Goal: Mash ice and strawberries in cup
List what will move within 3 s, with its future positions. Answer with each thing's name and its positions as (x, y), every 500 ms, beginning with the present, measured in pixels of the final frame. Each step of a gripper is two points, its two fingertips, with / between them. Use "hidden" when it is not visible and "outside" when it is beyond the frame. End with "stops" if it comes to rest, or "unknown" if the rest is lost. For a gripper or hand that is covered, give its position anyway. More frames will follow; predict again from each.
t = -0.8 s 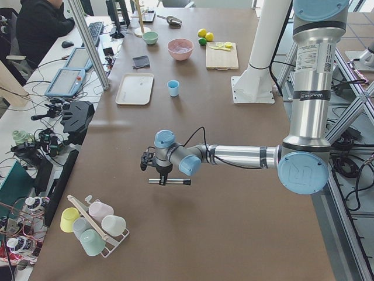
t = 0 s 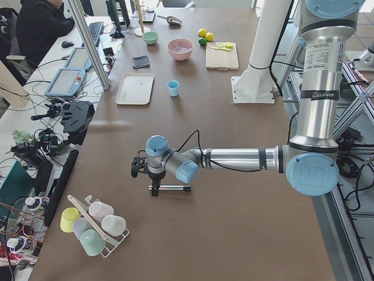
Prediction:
robot's left gripper: (156, 194)/(158, 178) (149, 198)/(152, 178) (167, 201)/(168, 179) (165, 202)/(167, 180) (173, 202)/(172, 179) (180, 205)/(180, 183) (182, 211)/(182, 188)

